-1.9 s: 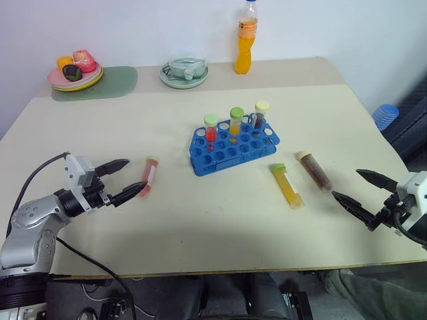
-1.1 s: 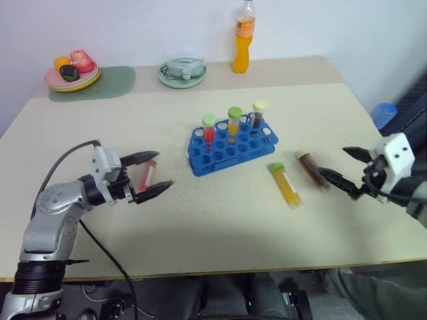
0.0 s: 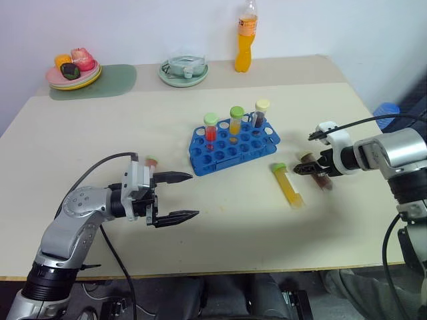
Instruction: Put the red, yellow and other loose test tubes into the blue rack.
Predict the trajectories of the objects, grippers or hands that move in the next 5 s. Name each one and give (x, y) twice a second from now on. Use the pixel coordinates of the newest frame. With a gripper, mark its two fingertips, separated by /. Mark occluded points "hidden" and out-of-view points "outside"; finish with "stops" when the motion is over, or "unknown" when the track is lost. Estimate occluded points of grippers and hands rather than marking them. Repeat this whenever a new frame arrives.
brown test tube with cream cap: (316, 171) (320, 169) (282, 136) (267, 111) (264, 119) (256, 120) (259, 121) (261, 121) (260, 124) (259, 130) (262, 132)
yellow test tube with green cap: (288, 185) (288, 185) (287, 185) (282, 184) stops
red test tube with light green cap: (148, 177) (148, 177) (148, 177) (142, 181) (138, 183) (138, 183) (138, 183) (138, 183) (138, 183) (139, 183) hidden
left gripper: (193, 177)/(199, 212) (190, 179)/(198, 215) (182, 161)/(197, 189) (181, 134)/(199, 156) (179, 131)/(200, 154) (176, 134)/(197, 158) (176, 136)/(197, 158) (176, 137)/(196, 159) (175, 139)/(195, 161) (175, 141)/(196, 162) (184, 138)/(204, 160)
right gripper: (314, 164)/(294, 170) (316, 160)/(307, 167) (286, 122)/(273, 130) (277, 99)/(259, 102) (273, 109)/(256, 111) (265, 109)/(249, 111) (268, 110)/(252, 112) (271, 110)/(254, 112) (269, 113)/(253, 115) (267, 119)/(245, 125) (282, 127)/(259, 140)

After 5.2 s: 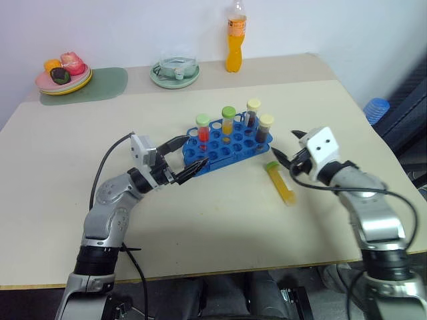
yellow test tube with green cap: (281, 183) (282, 184) (284, 184) (278, 181) (250, 154) (236, 117) (234, 124) (233, 130) (234, 132) (235, 138) (237, 140)
left gripper: (190, 137)/(209, 158) (194, 143)/(211, 167) (198, 152)/(212, 178) (200, 159)/(212, 187) (197, 160)/(209, 187) (184, 147)/(199, 169) (181, 146)/(197, 168) (178, 145)/(195, 167) (177, 145)/(194, 167) (177, 146)/(195, 168) (173, 146)/(182, 169)
right gripper: (292, 131)/(271, 147) (299, 150)/(276, 161) (286, 168)/(267, 176) (276, 167)/(266, 174) (251, 141)/(237, 149) (245, 102)/(227, 106) (242, 110)/(225, 114) (240, 116)/(224, 120) (242, 121)/(226, 124) (243, 123)/(224, 131) (249, 127)/(228, 144)

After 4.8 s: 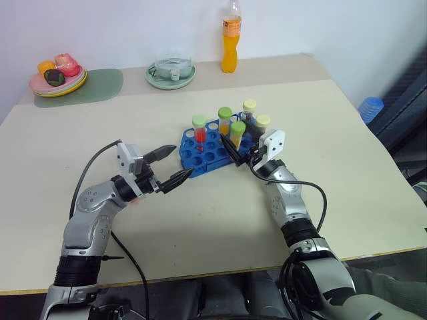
brown test tube with cream cap: (260, 132) (263, 133) (266, 133) (270, 134) stops
yellow test tube with green cap: (236, 140) (239, 141) (242, 141) (245, 141) stops
red test tube with light green cap: (138, 183) (141, 181) (144, 179) (147, 177) (147, 177) (147, 177) (144, 177) (141, 176) (160, 145) (202, 140) (217, 140)
left gripper: (177, 146)/(194, 169) (168, 146)/(165, 170) (159, 147)/(135, 171) (154, 154)/(133, 162) (157, 166)/(136, 167) (157, 170)/(138, 169) (152, 169)/(137, 170) (147, 169)/(135, 171) (171, 140)/(155, 136) (211, 139)/(198, 131) (226, 139)/(212, 132)
right gripper: (243, 119)/(220, 133) (259, 138)/(240, 159) (276, 157)/(260, 185) (278, 157)/(265, 185) (280, 157)/(267, 186) (277, 159)/(265, 190) (274, 158)/(263, 191) (272, 159)/(262, 193) (272, 162)/(263, 194) (290, 171)/(278, 202) (299, 171)/(285, 202)

